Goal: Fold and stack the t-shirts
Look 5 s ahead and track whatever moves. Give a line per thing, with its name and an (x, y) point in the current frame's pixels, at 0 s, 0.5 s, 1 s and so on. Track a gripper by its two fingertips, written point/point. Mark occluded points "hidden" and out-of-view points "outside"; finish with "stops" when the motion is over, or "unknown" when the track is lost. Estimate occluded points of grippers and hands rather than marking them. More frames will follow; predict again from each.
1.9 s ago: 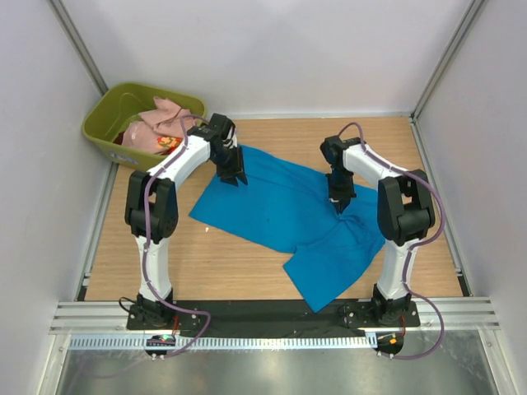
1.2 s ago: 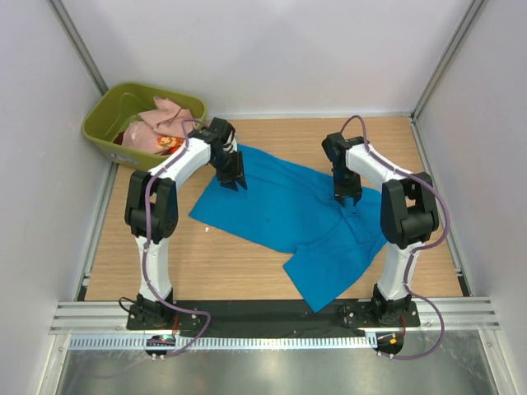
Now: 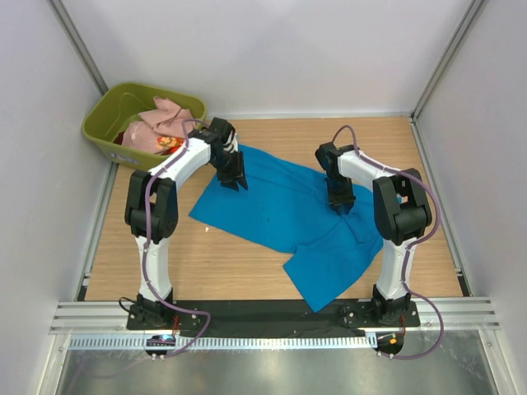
blue t-shirt: (296, 218) (296, 218) (296, 221) (296, 222) (297, 222) (301, 219) (315, 210) (319, 208) (312, 213) stops
robot's left gripper: (241, 190)/(247, 188) (241, 190)/(247, 188) (241, 190)/(247, 188) (241, 190)/(247, 188) (244, 178)/(250, 177) (238, 188)/(245, 186) (250, 158)/(256, 155) (249, 168)/(254, 165) (235, 177)/(242, 174) (234, 181)/(243, 176) (240, 181)/(248, 177)
robot's right gripper: (339, 214)/(346, 213) (343, 215)/(343, 215) (322, 230)/(322, 230) (313, 223)/(320, 225) (370, 202)/(376, 207) (382, 202)/(387, 207) (390, 185)/(396, 189) (377, 174)/(386, 179) (390, 181)/(400, 186) (381, 188)/(388, 193) (371, 206)/(372, 207)

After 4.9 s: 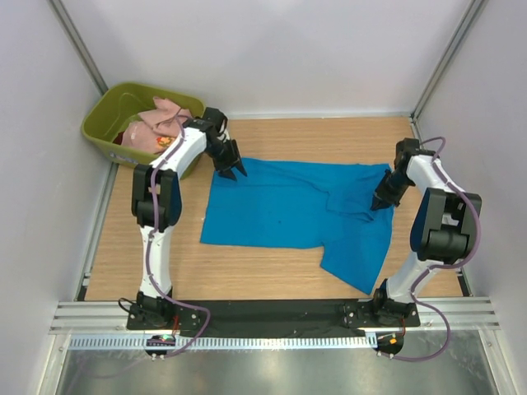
blue t-shirt: (309, 214) (308, 215) (308, 215) (309, 215) (309, 215) (309, 215) (315, 211) (321, 208) (323, 207) (312, 203) (302, 200)
robot's left gripper: (239, 179)/(247, 175) (240, 187)/(248, 182) (239, 187)/(246, 184) (245, 186)/(255, 182) (305, 194)/(314, 191) (318, 203)/(325, 199) (318, 206)/(325, 202) (266, 180)/(275, 177) (250, 191)/(260, 190) (236, 183)/(245, 181) (233, 186)/(246, 182)
robot's right gripper: (371, 208)/(372, 209) (357, 215)/(359, 216) (367, 209)/(370, 211) (372, 185)/(378, 189) (388, 165)/(397, 171) (384, 165)/(393, 171) (395, 168)/(395, 168) (393, 154)/(398, 160) (383, 166)/(403, 175) (354, 196)/(376, 202) (364, 231)/(380, 237)

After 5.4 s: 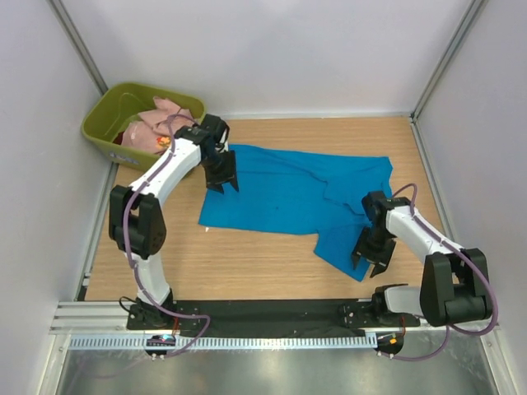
blue t-shirt: (302, 200) (302, 200) (302, 200) (302, 199) (302, 199) (302, 200) (301, 200) (298, 190) (298, 185) stops
robot's left gripper: (226, 193)/(238, 190) (205, 209)/(217, 204) (196, 215)/(207, 210) (195, 218)/(206, 212) (196, 224)/(205, 219) (201, 222)/(201, 222) (195, 221)/(195, 221) (195, 192)/(195, 192) (203, 183)/(203, 183) (207, 178)/(207, 178) (209, 172)/(209, 172)
robot's right gripper: (354, 268)/(369, 275) (354, 267)/(366, 274) (357, 268)/(358, 268) (357, 265)/(357, 265) (357, 264)/(357, 264) (358, 262)/(358, 263) (365, 258)/(366, 258) (378, 206)/(378, 206) (383, 182)/(383, 182) (379, 174)/(379, 175) (377, 171)/(378, 171)

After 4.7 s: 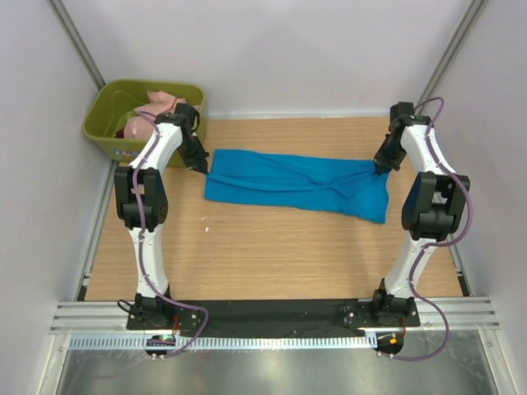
olive green plastic bin: (145, 123) (145, 121) (149, 123) (171, 130) (172, 129) (172, 129) (167, 128) (152, 126) (144, 126) stops
pile of pink and orange clothes: (159, 119) (158, 118) (163, 121) (185, 129) (186, 128) (186, 128) (181, 127) (167, 124) (159, 123) stops
robot's left gripper: (208, 174)/(208, 174) (209, 171)/(212, 169) (205, 179)/(218, 172) (209, 197)/(223, 194) (195, 188)/(213, 184) (209, 181)/(212, 180) (246, 169)/(246, 169) (210, 145)/(210, 145) (244, 167)/(252, 167) (234, 184)/(241, 184) (221, 192)/(225, 192)
robot's right gripper: (378, 173)/(378, 173) (377, 166)/(377, 166) (377, 168)/(391, 175) (377, 193)/(395, 204) (370, 193)/(387, 203) (370, 197)/(385, 205) (371, 199)/(386, 207) (372, 207)/(388, 215) (372, 215)/(390, 227) (370, 210)/(384, 222) (379, 217)/(385, 222)

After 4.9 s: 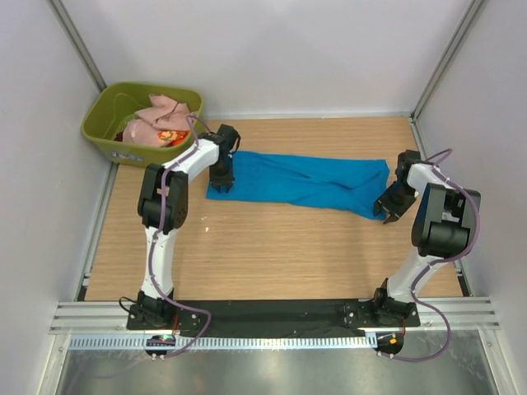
blue t-shirt: (299, 182) (300, 188) (296, 199) stops
robot's left gripper: (222, 192)/(227, 191) (218, 194)/(222, 194) (208, 209)/(216, 208) (203, 201)/(213, 200) (203, 200)/(213, 199) (202, 201)/(213, 200) (202, 201)/(213, 200) (203, 201)/(214, 200) (203, 201)/(214, 200) (204, 202)/(215, 200) (204, 201)/(219, 199)
robot's right gripper: (377, 215)/(385, 222) (389, 225)/(390, 225) (390, 220)/(400, 225) (355, 200)/(360, 202) (342, 208)/(344, 209) (328, 171)/(333, 173) (330, 171)/(342, 175) (326, 181)/(336, 184) (329, 185)/(330, 185) (324, 183)/(325, 184) (333, 172)/(352, 180)

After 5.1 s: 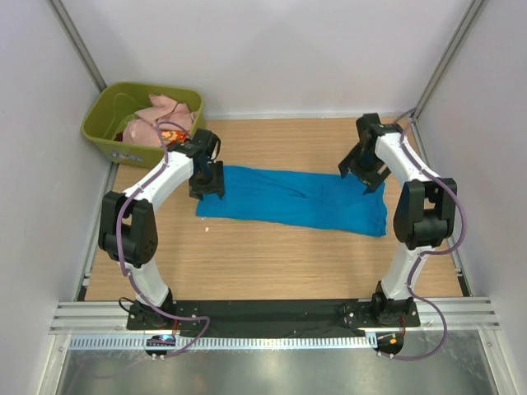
blue t-shirt: (296, 199) (298, 195) (313, 172) (314, 172) (314, 172) (322, 182) (330, 196) stops
robot's left gripper: (205, 199)/(221, 197) (200, 204)/(216, 202) (197, 211)/(213, 208) (198, 200)/(215, 196) (187, 199)/(206, 194) (185, 199)/(203, 193) (237, 226)/(245, 225) (259, 243)/(259, 243) (255, 246)/(255, 246) (250, 240)/(250, 240) (249, 229)/(263, 227)
robot's right gripper: (343, 178)/(363, 193) (352, 196)/(365, 213) (357, 148)/(377, 157) (292, 151)/(311, 152) (243, 201)/(255, 198) (267, 230)/(280, 225) (300, 250)/(321, 245) (286, 222)/(286, 223) (267, 232)/(267, 232) (264, 238)/(264, 238) (292, 211)/(296, 213)

